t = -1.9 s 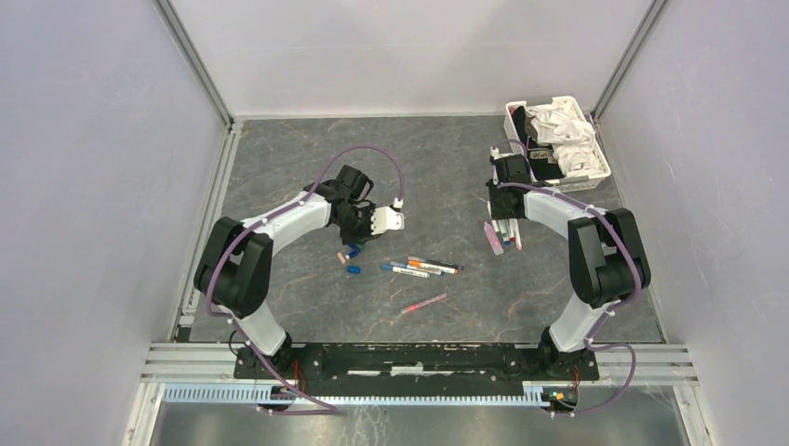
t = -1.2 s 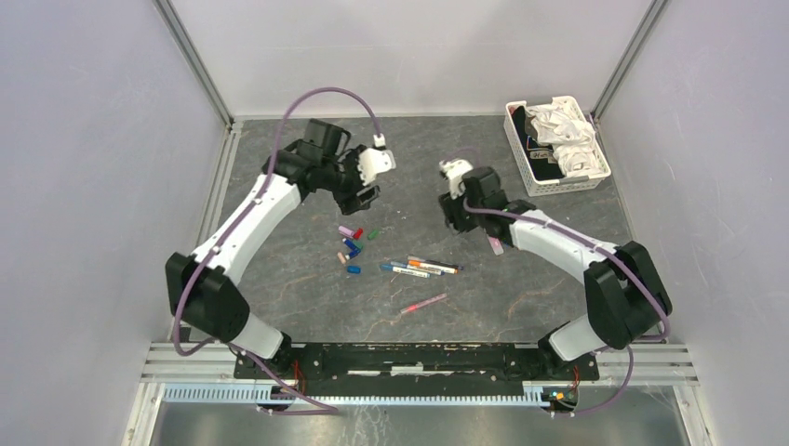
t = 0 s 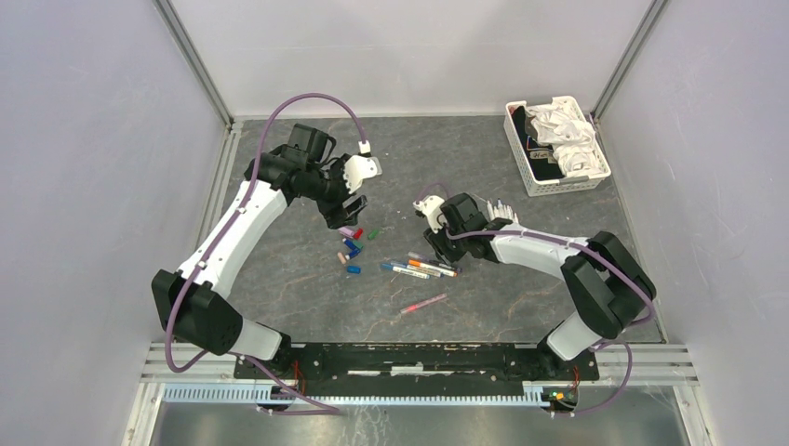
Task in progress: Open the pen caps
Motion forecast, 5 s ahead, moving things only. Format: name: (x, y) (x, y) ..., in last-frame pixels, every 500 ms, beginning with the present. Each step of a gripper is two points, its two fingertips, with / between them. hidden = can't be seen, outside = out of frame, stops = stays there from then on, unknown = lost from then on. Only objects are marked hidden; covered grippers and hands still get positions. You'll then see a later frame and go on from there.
thin dark pen: (436, 262) (436, 262) (436, 262) (437, 261) (438, 254) (422, 239) (403, 248) (409, 259) (409, 263) (415, 264) (477, 229)
clear grey pen cap: (415, 256) (415, 256) (415, 256) (416, 254) (420, 244) (403, 225) (382, 237) (388, 249) hidden hidden hidden
robot's left gripper: (348, 196)/(357, 223) (348, 198)/(356, 225) (347, 198)/(356, 225) (347, 198)/(356, 225) (347, 202)/(356, 229) (353, 217)/(358, 248) (370, 221)/(367, 251) (375, 248)/(373, 255) (373, 257)/(372, 260) (343, 230)/(343, 232) (357, 234)/(357, 236)
robot's right gripper: (438, 256)/(445, 248) (437, 258)/(444, 250) (438, 253)/(447, 243) (436, 263)/(445, 253) (438, 258)/(441, 254) (431, 244)/(431, 244) (403, 246)/(403, 246) (400, 258)/(400, 258) (389, 266)/(391, 264) (398, 260)/(398, 260) (461, 223)/(461, 223)

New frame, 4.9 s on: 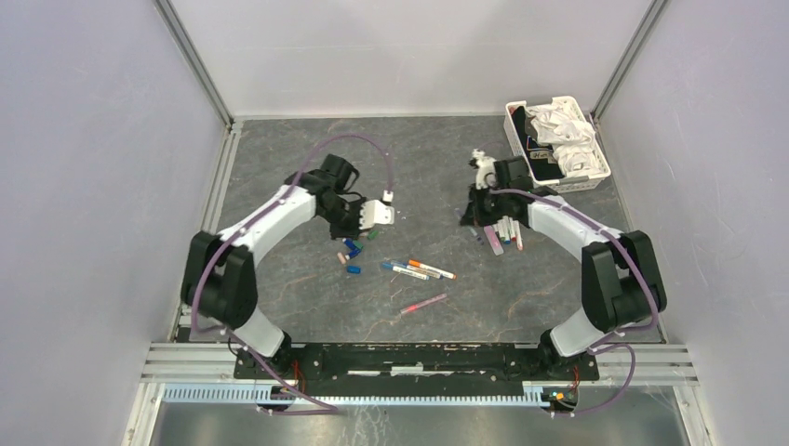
thin dark pen: (475, 229) (494, 227) (496, 228) hidden (496, 228) stops
white marker with orange end: (434, 270) (434, 270) (434, 270) (434, 270) (434, 270) (436, 267) (435, 260) (409, 247) (402, 263) stops
orange marker cap: (414, 262) (414, 262) (414, 262) (414, 262) (414, 262) (416, 259) (417, 248) (390, 233) (383, 254) hidden hidden
robot's left gripper: (357, 235)/(357, 237) (363, 237)/(363, 243) (365, 192)/(374, 222) (346, 163)/(362, 197) (346, 181)/(361, 214) (346, 187)/(359, 220) (353, 210)/(359, 244) (370, 217)/(366, 254) (380, 246)/(372, 270) (381, 258)/(379, 263) (377, 261)/(377, 263)
robot's right gripper: (462, 222)/(462, 222) (497, 221)/(498, 221) (493, 220)/(502, 219) (444, 237)/(455, 229) (430, 268)/(436, 260) (432, 266)/(436, 261) (437, 255)/(437, 255) (405, 244)/(405, 244) (399, 261)/(399, 261) (393, 262)/(393, 262) (385, 267)/(385, 266)

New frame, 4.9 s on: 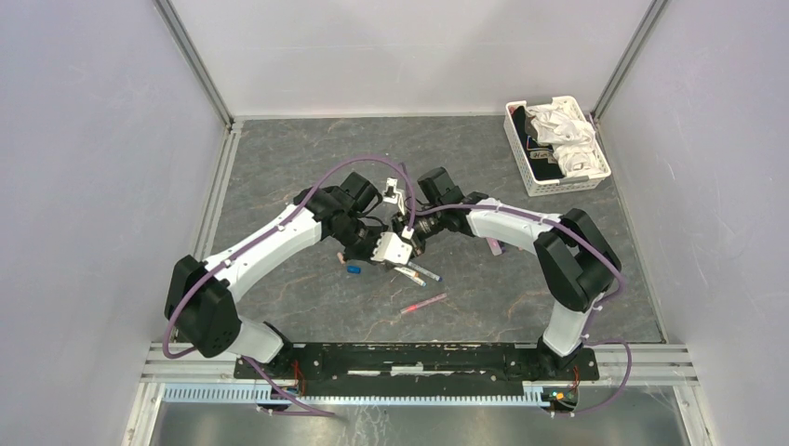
white marker with orange end: (398, 261) (403, 255) (436, 257) (478, 239) (493, 232) (496, 232) hidden (496, 232) (496, 232) (496, 232) hidden
pink pen: (424, 303) (424, 303) (424, 303) (424, 303) (424, 303) (424, 303) (424, 303) (424, 303) (421, 300) (401, 285) (384, 271)
translucent pink pen cap: (406, 310) (406, 310) (406, 310) (406, 310) (406, 310) (406, 310) (406, 310) (406, 310) (401, 300) (381, 281) (364, 265)
robot's left gripper: (378, 261)/(378, 262) (382, 246)/(382, 247) (358, 225)/(358, 226) (374, 235)/(374, 237) (374, 230)/(375, 245) (368, 176)/(374, 211) (345, 164)/(360, 197) (333, 154)/(351, 187) (336, 156)/(353, 189) (347, 208)/(349, 241) (361, 247)/(353, 279)
robot's right gripper: (385, 267)/(386, 266) (395, 253)/(395, 253) (428, 255)/(428, 255) (471, 229)/(472, 229) (494, 225)/(498, 224) (486, 221)/(500, 218) (428, 277)/(434, 263) (431, 305)/(432, 289) (428, 300)/(428, 300) (410, 288)/(410, 288) (392, 273)/(392, 273)

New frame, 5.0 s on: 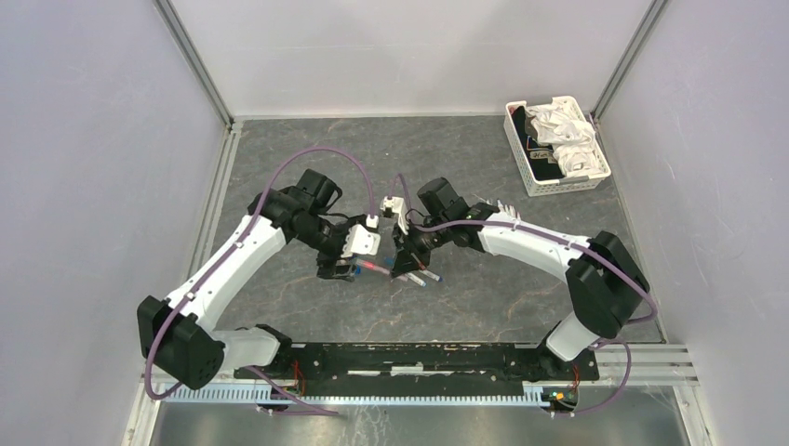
pink pen: (382, 270) (385, 269) (386, 266) (391, 264) (432, 257) (467, 242) (471, 240) (467, 241) (467, 241) hidden (467, 241)
robot's left gripper: (362, 249)/(354, 279) (368, 259)/(365, 267) (368, 259)/(366, 262) (369, 257)/(368, 261) (341, 234)/(341, 237) (346, 255)/(346, 258) (353, 250)/(353, 261) (352, 173)/(359, 210) (320, 150)/(343, 181) (323, 167)/(345, 198) (325, 173)/(346, 204)
robot's right gripper: (391, 273)/(391, 273) (387, 270)/(387, 270) (382, 273)/(384, 264) (378, 266)/(378, 266) (428, 269)/(428, 269) (468, 235)/(468, 235) (469, 234)/(478, 231) (449, 215)/(481, 204) (419, 259)/(443, 241) (415, 285)/(430, 270) (411, 293)/(426, 276)

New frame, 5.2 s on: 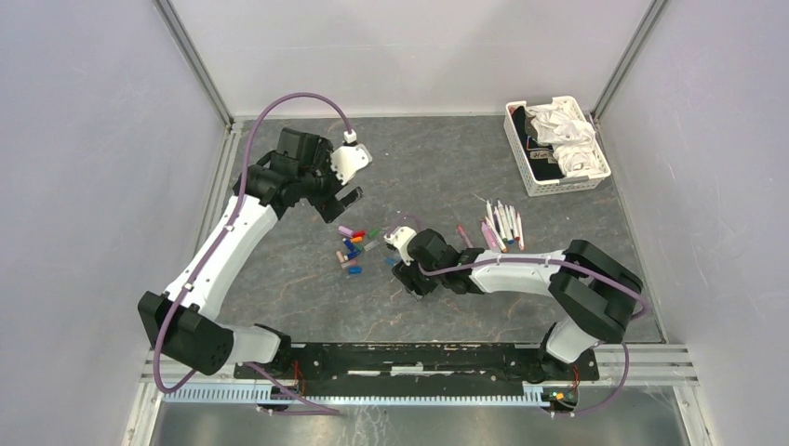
white marker with blue tip: (407, 274) (401, 273) (395, 273) (389, 277) (390, 281) (392, 280) (402, 280) (434, 270) (471, 240) (477, 237) (478, 238)
light blue marker cap: (390, 261) (384, 260) (375, 262) (365, 268) (364, 272) hidden hidden hidden hidden hidden (357, 255)
robot's left gripper: (326, 176)/(346, 207) (326, 200)/(342, 232) (344, 233)/(347, 267) (366, 255)/(361, 281) (366, 268)/(365, 274) (368, 273)/(368, 274) (362, 260)/(362, 261) (345, 245)/(345, 246) (361, 254)/(361, 255) (365, 249)/(365, 258) (363, 193)/(371, 224)
robot's right gripper: (407, 289)/(420, 273) (406, 278)/(406, 278) (402, 268)/(402, 268) (393, 280)/(393, 280) (392, 281)/(392, 281) (380, 278)/(381, 276) (382, 269)/(382, 268) (427, 261)/(428, 261) (470, 229)/(472, 228) (472, 227)/(479, 225) (442, 226)/(458, 217)

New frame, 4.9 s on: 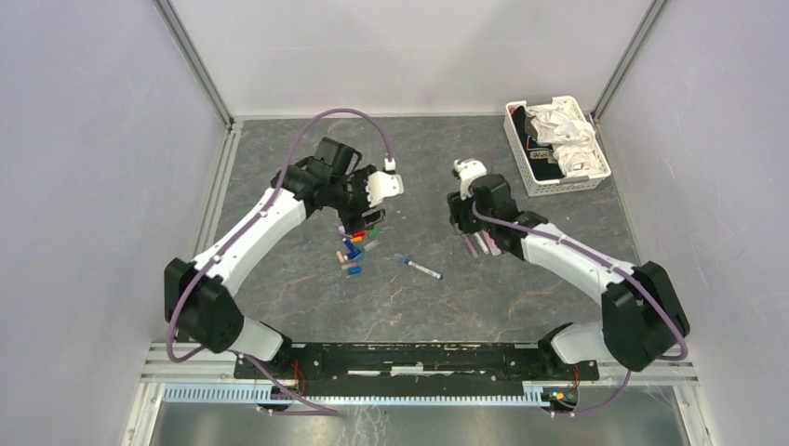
white marker with blue cap and end: (419, 267) (419, 267) (418, 267) (392, 270) (384, 278) (380, 280) stops
robot's left gripper: (367, 200)/(373, 227) (349, 180)/(365, 214) (347, 196)/(361, 230) (354, 235)/(353, 269) (365, 247)/(357, 276) (367, 263)/(361, 280) (365, 274)/(365, 275) (366, 276)/(366, 277) (370, 265)/(364, 280) (366, 274)/(364, 277) (360, 274)/(359, 278)
robot's right gripper: (450, 220)/(466, 213) (424, 275)/(436, 263) (424, 273)/(424, 273) (402, 273)/(402, 273) (394, 285)/(394, 285) (390, 282)/(390, 282) (387, 282)/(388, 281) (366, 284)/(367, 282) (364, 284)/(364, 284) (363, 279)/(363, 279) (357, 285)/(357, 286)

